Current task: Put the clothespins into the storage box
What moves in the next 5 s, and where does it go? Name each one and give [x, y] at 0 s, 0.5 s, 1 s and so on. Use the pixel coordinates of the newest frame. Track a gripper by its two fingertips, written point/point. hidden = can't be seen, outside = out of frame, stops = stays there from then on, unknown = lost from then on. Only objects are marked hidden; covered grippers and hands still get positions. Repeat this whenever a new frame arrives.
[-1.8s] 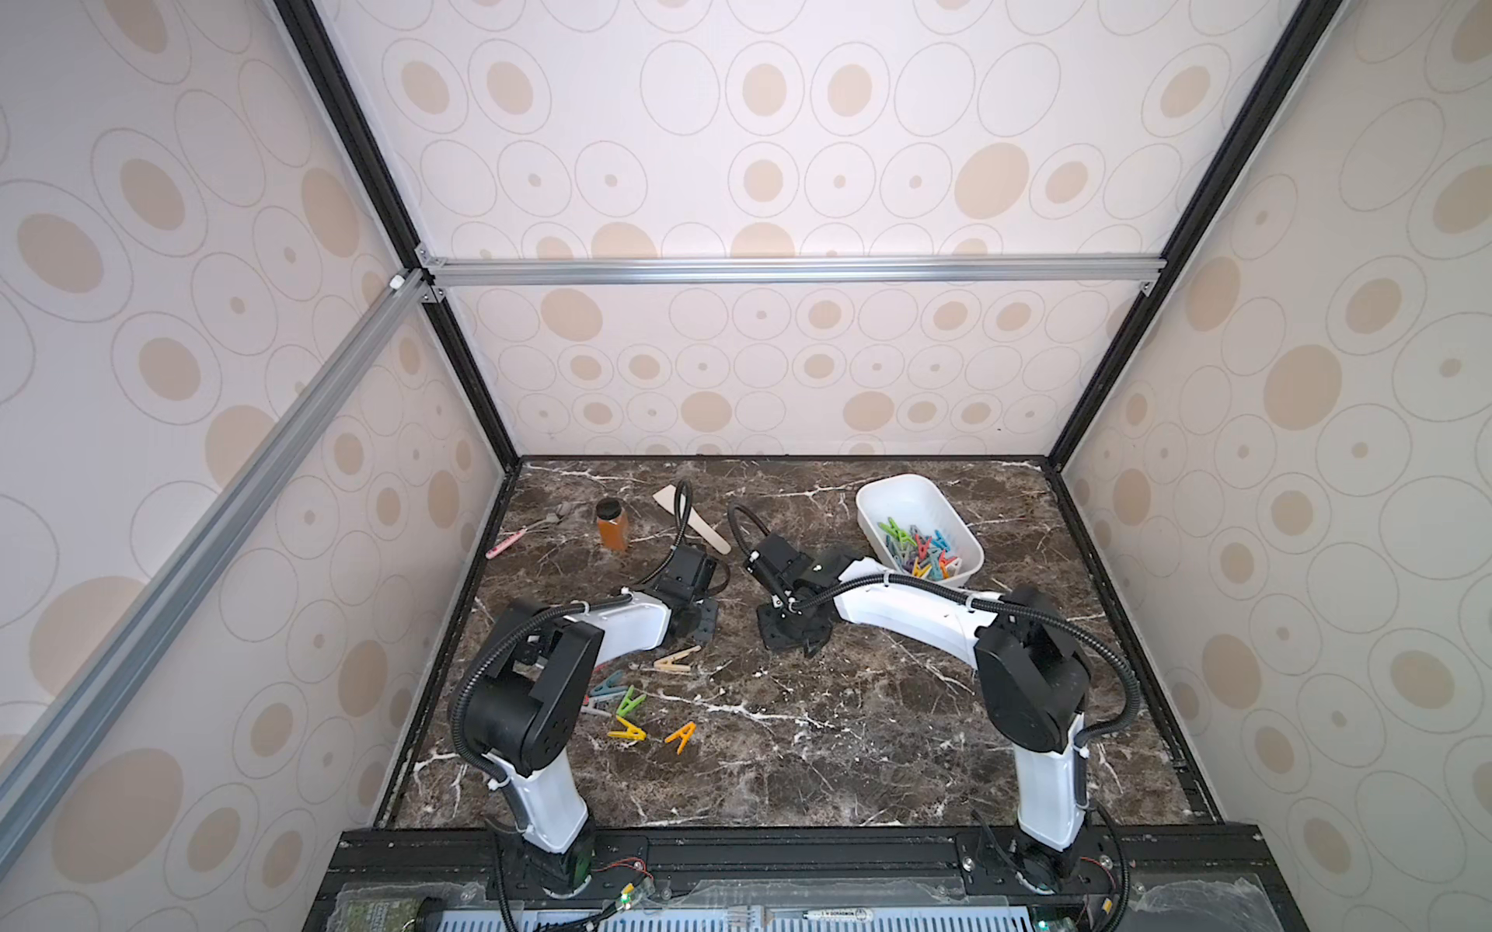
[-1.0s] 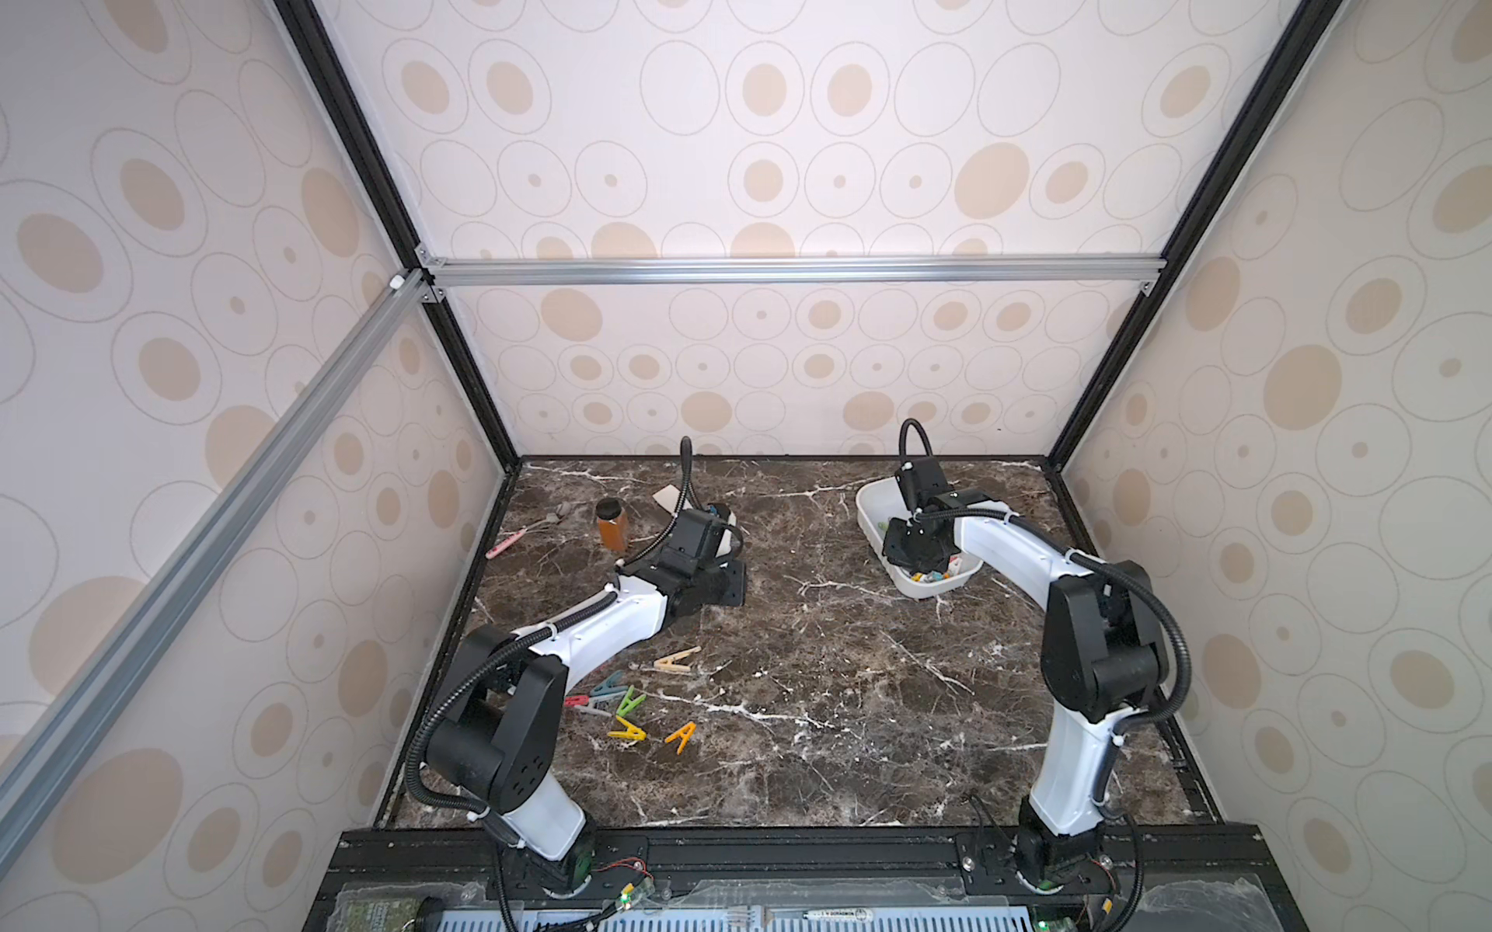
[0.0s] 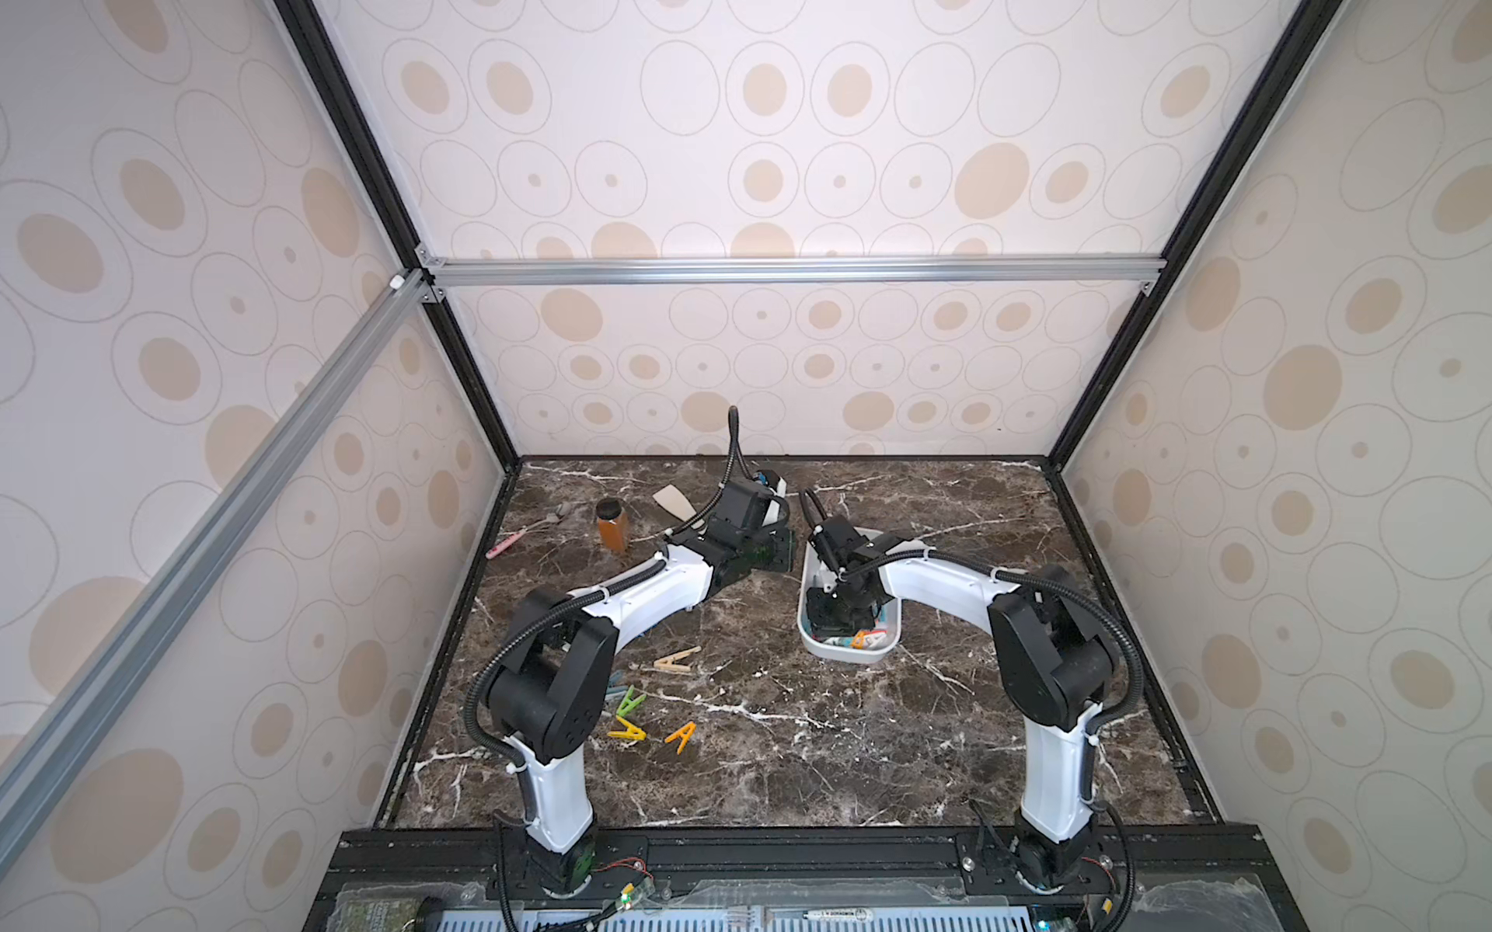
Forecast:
beige clothespin: [676, 662] [676, 662] [676, 662] [672, 660] [660, 655] hidden hidden [849, 606] stops
robot's left gripper: [789, 543]/[799, 544] [840, 550]/[859, 554] [714, 537]/[749, 538] [586, 594]/[628, 578] [590, 596]/[631, 580] [578, 595]/[620, 578] [576, 595]/[617, 579] [679, 582]/[721, 587] [744, 608]/[784, 626] [684, 581]/[727, 588] [587, 606]/[628, 591]
robot's right gripper: [818, 633]/[823, 634] [888, 581]/[895, 583] [783, 638]/[790, 636] [679, 684]/[691, 673] [679, 679]/[692, 666] [661, 669]/[673, 655] [671, 669]/[672, 667] [790, 580]/[792, 580] [841, 588]/[846, 589] [771, 617]/[790, 610] [695, 733]/[709, 711]

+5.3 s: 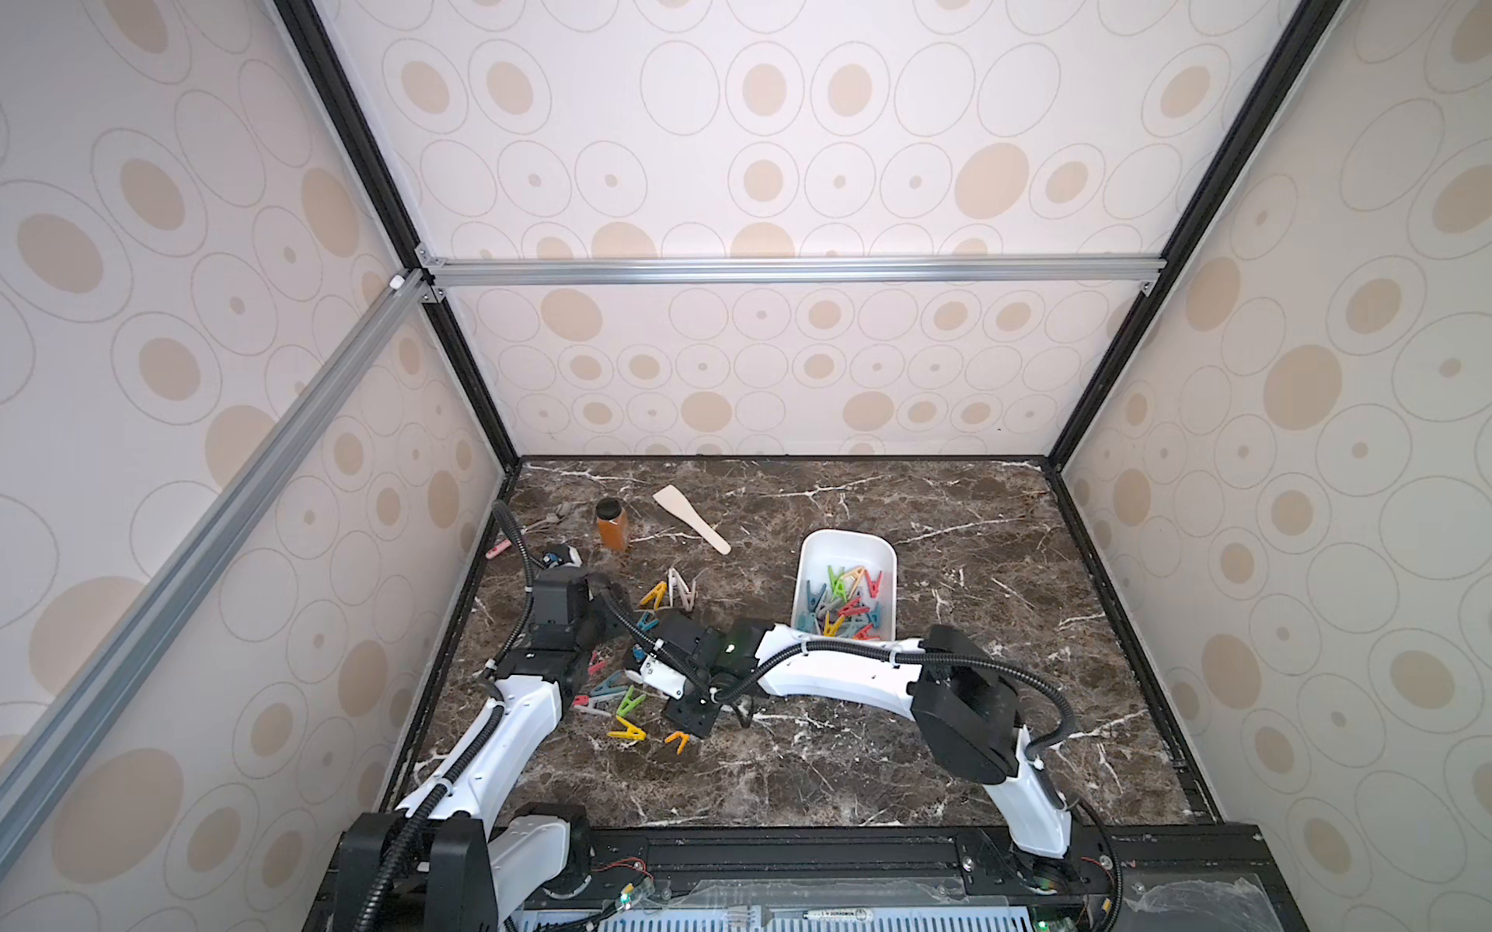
orange clothespin: [681, 736] [696, 708] [711, 681] [777, 641] [836, 606] hidden hidden hidden hidden hidden hidden
robot's left gripper: [584, 609]/[624, 593] [574, 615]/[613, 597] [577, 618]/[615, 600] [652, 599]/[692, 596] [699, 598]/[739, 605] [662, 598]/[701, 593] [616, 627]/[653, 611] [618, 631]/[654, 616] [618, 631]/[655, 615] [637, 615]/[675, 607] [673, 601]/[712, 600]
robot's right gripper: [673, 728]/[686, 704] [665, 746]/[672, 726] [679, 726]/[680, 724] [776, 589]/[777, 589] [834, 573]/[843, 571] [776, 561]/[791, 559] [693, 594]/[707, 593] [687, 583]/[697, 583] [695, 590]/[697, 590] [742, 573]/[744, 573] [839, 563]/[841, 563]

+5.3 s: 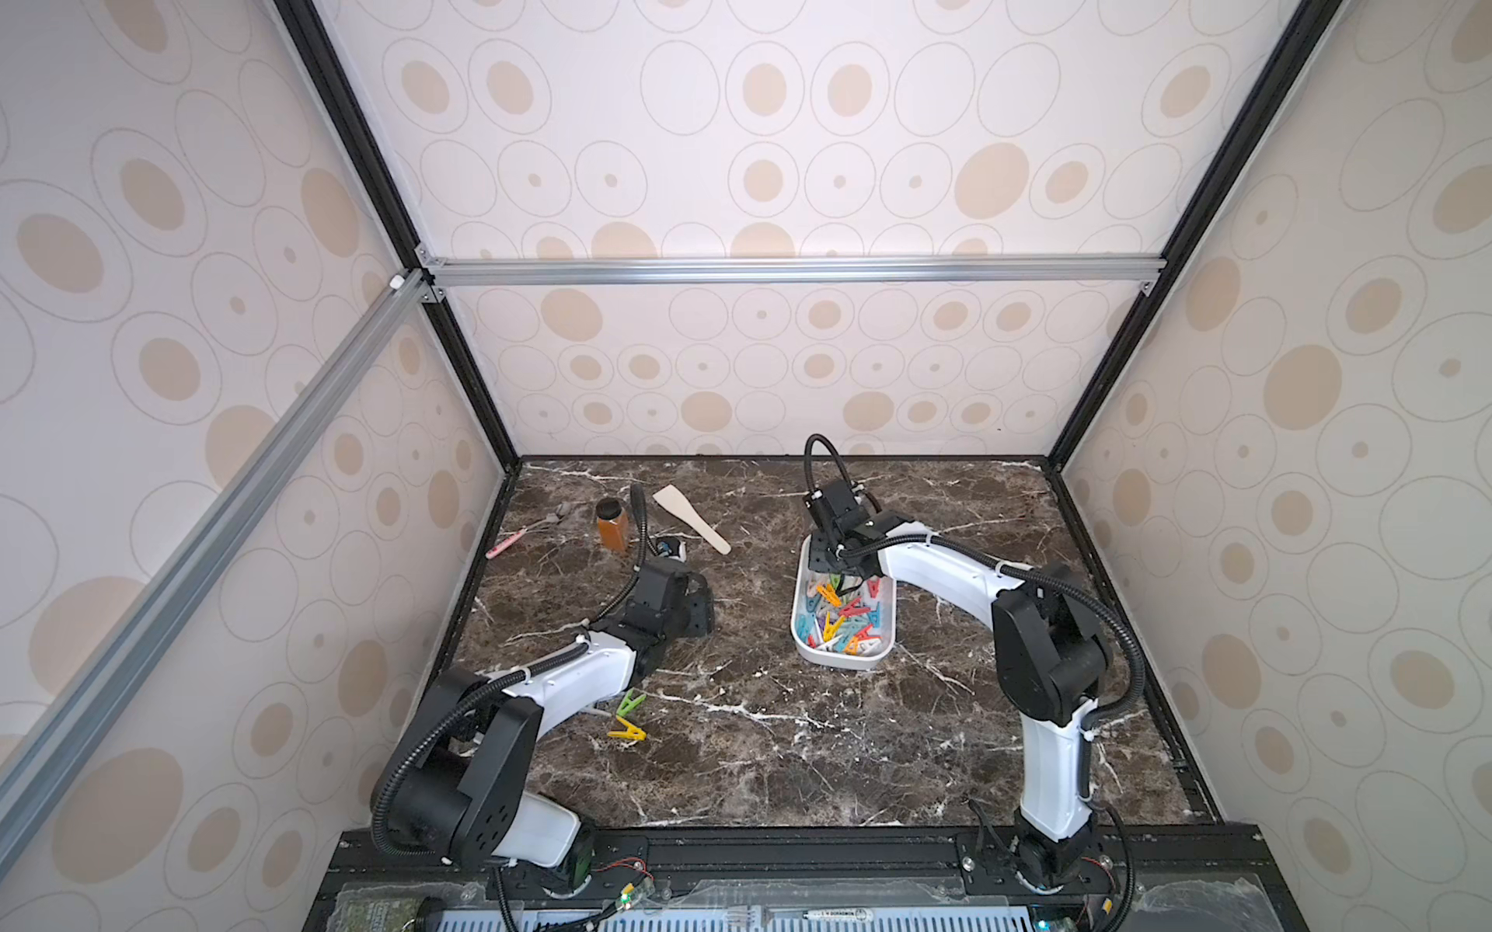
robot's left gripper: [672, 600]/[710, 598] [661, 594]/[691, 588] [668, 588]/[689, 585] [671, 586]/[681, 584] [662, 577]/[682, 575] [667, 584]/[681, 582] [664, 577]/[685, 574] [665, 583]/[679, 581] [673, 584]/[675, 584] [811, 564]/[814, 564] [816, 560]/[832, 562]
robot's right gripper: [823, 556]/[840, 558] [784, 575]/[802, 575] [776, 598]/[793, 597] [776, 597]/[793, 596] [775, 600]/[792, 599] [775, 601]/[792, 600] [775, 600]/[792, 599] [775, 601]/[792, 600] [777, 597]/[798, 596] [857, 565]/[878, 571] [853, 578]/[875, 583]

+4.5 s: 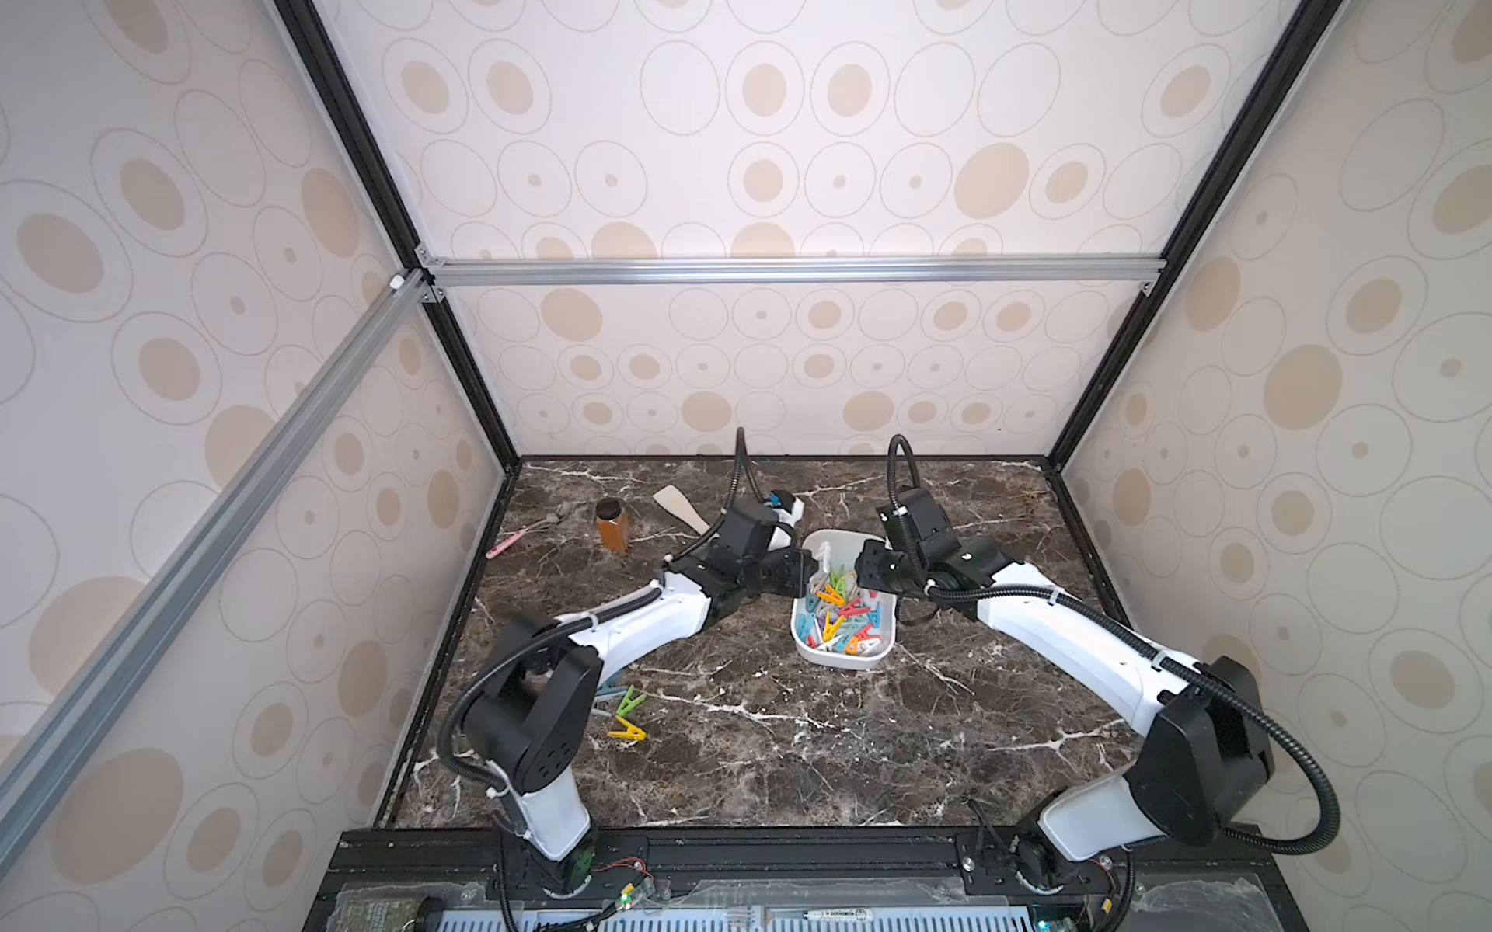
orange clothespin: hidden hidden hidden [653, 599] hidden hidden hidden [842, 599] hidden hidden hidden
robot's left gripper: [811, 564]/[813, 564] [816, 560]/[832, 562] [661, 556]/[692, 552] [564, 621]/[605, 601] [551, 621]/[593, 599] [555, 622]/[596, 600] [558, 621]/[598, 601] [684, 598]/[726, 601] [685, 594]/[725, 597] [633, 609]/[660, 604] [637, 605]/[656, 602]
robot's right gripper: [857, 565]/[878, 571] [853, 578]/[875, 583] [735, 616]/[753, 613] [654, 620]/[670, 616] [653, 600]/[669, 597] [656, 598]/[665, 597] [680, 595]/[682, 595] [836, 565]/[837, 565] [835, 569]/[850, 571] [754, 622]/[768, 618] [754, 620]/[769, 616]

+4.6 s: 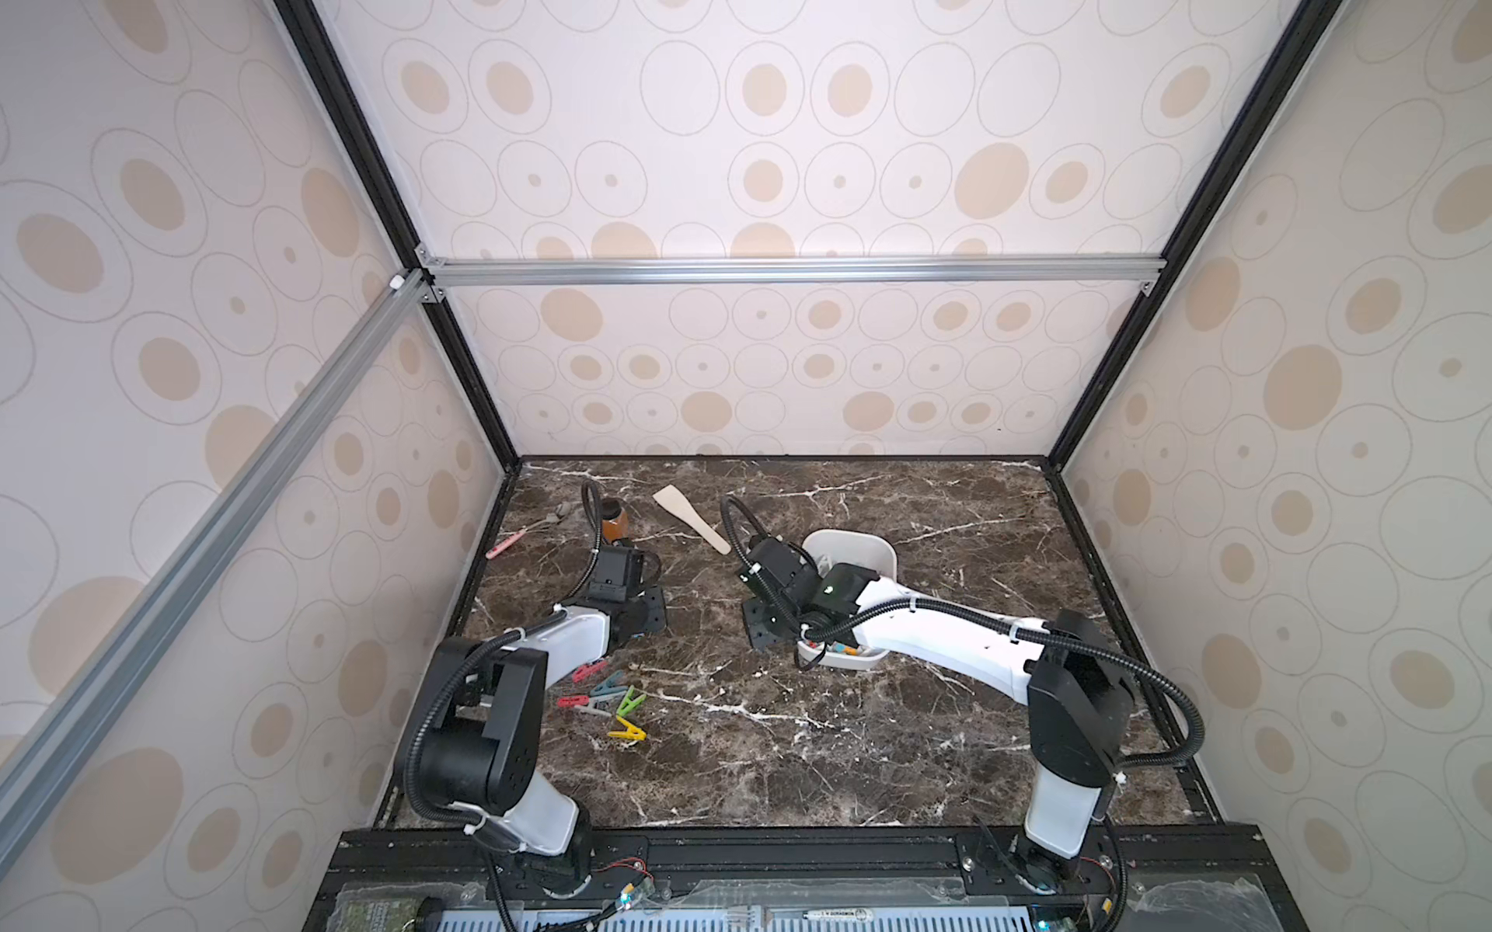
teal clothespin: hidden hidden hidden [650, 620] hidden hidden hidden [825, 610] stops
yellow clothespin: [627, 732] [627, 732] [627, 732] [627, 732] [627, 732] [627, 732] [627, 732] [627, 732] [625, 732] hidden [681, 713]
robot's left gripper: [636, 610]/[660, 605] [636, 606]/[655, 604] [640, 612]/[651, 611] [655, 597]/[656, 597] [842, 558]/[843, 559] [806, 547]/[827, 553] [608, 570]/[647, 563] [557, 602]/[597, 587] stops
robot's right gripper: [753, 622]/[768, 618] [753, 619]/[768, 615] [752, 620]/[766, 616] [760, 610]/[772, 607] [902, 569]/[914, 571] [860, 590]/[871, 590] [702, 664]/[716, 656] [640, 721]/[654, 705] [620, 723]/[632, 710] [624, 719]/[633, 708] [664, 694]/[665, 693]

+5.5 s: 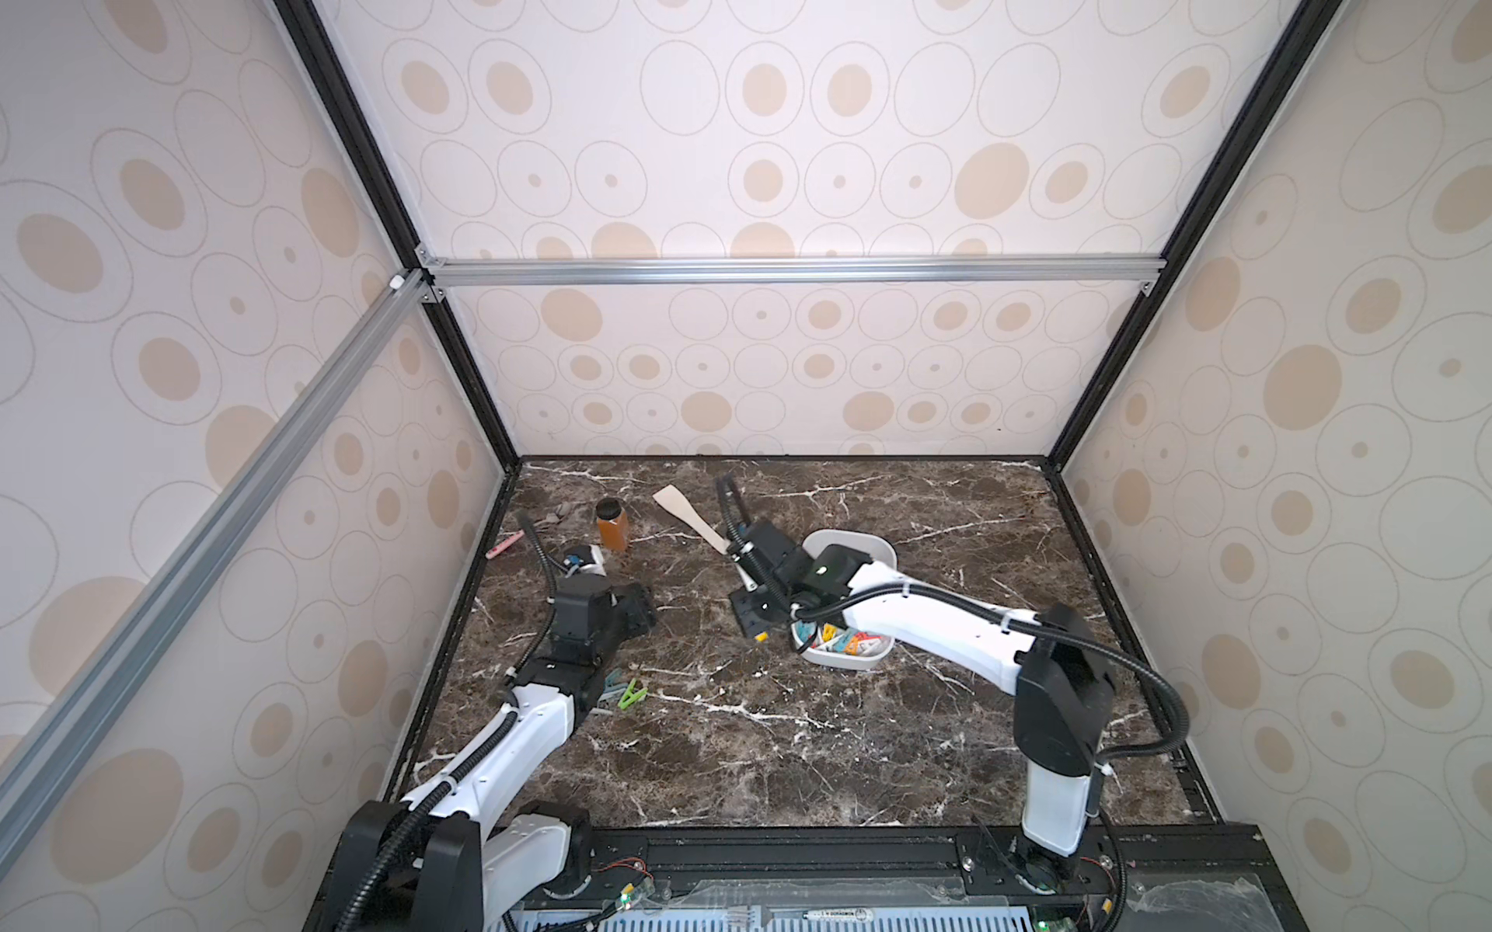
yellow clothespin: [762, 634] [865, 601] [837, 594] stops
robot's left gripper: [613, 599]/[651, 586] [725, 625]/[765, 626] [691, 612]/[733, 608] [579, 615]/[623, 593] [534, 634]/[579, 602] [503, 641]/[547, 604] [521, 637]/[564, 603] [564, 623]/[609, 596] [561, 635]/[611, 608] stops
robot's right gripper: [747, 608]/[748, 608] [869, 575]/[870, 575] [829, 554]/[841, 552] [679, 650]/[691, 644] [623, 690]/[638, 675] [596, 687]/[611, 667] [633, 702]/[639, 692] [682, 694]/[691, 685] [652, 695]/[667, 686] [649, 700]/[663, 692] [691, 681]/[696, 677]

